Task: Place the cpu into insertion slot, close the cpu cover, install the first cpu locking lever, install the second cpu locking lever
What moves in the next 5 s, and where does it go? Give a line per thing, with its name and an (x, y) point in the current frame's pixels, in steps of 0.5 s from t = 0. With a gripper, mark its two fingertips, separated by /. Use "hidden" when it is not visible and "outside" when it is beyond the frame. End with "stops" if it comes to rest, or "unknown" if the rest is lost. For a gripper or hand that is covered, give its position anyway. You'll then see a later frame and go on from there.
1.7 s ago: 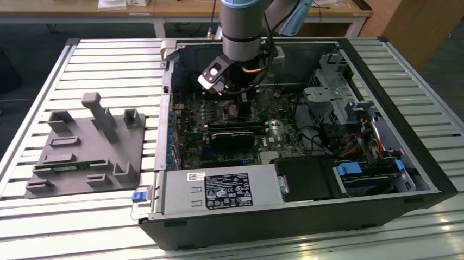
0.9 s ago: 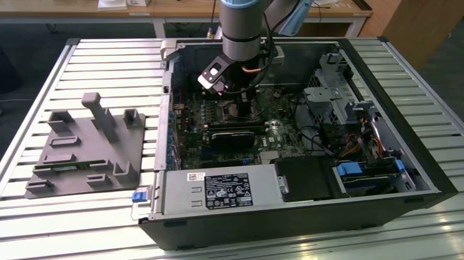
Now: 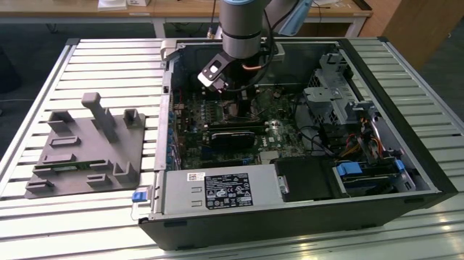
gripper: (241, 120)/(239, 105) (242, 117)/(239, 103) (241, 116)/(239, 107) (241, 113)/(240, 110) (240, 111)/(240, 111) (240, 110)/(240, 110) (241, 110)/(240, 110) (241, 109)/(241, 109) (241, 107)/(241, 107) (241, 104)/(241, 104) (242, 98)/(242, 98)

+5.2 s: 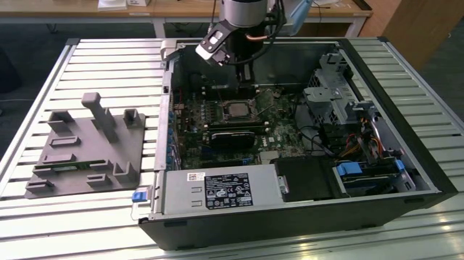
gripper: (242, 96)/(242, 96) (243, 89)/(243, 89) (243, 89)/(243, 89) (243, 91)/(243, 91) (249, 91)/(249, 90) (257, 90)/(257, 90) (258, 91)/(258, 91) (263, 93)/(263, 93) (265, 94)/(265, 94) (268, 95)/(268, 94) (270, 94)/(270, 94)

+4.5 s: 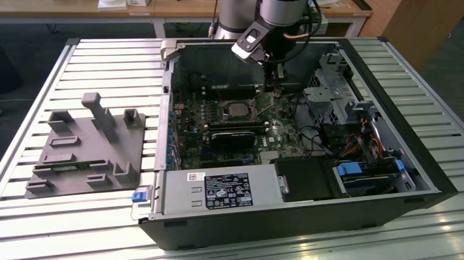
gripper: (268, 95)/(268, 94) (270, 94)/(270, 94) (272, 95)/(272, 95) (274, 95)/(274, 95) (277, 96)/(277, 95) (279, 97)/(279, 96) (279, 99)/(279, 98) (278, 100)/(278, 100) (276, 100)/(276, 100) (268, 100)/(268, 100) (264, 101)/(264, 100)

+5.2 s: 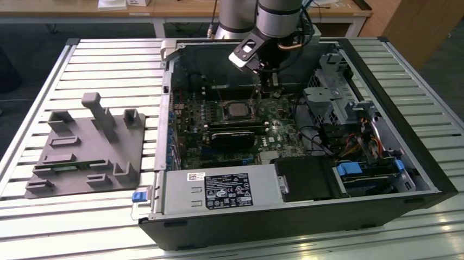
metal CPU socket cover: (256, 100) (254, 99) (250, 99) (245, 100) (243, 103) (241, 106) (239, 109) stops
gripper: (263, 101)/(263, 101) (261, 101)/(261, 101) (259, 102)/(259, 101) (258, 102)/(258, 102) (257, 103)/(257, 103) (256, 104)/(256, 104) (254, 105)/(254, 104) (252, 105)/(252, 105) (249, 105)/(249, 105) (247, 105)/(247, 105) (244, 105)/(244, 105)

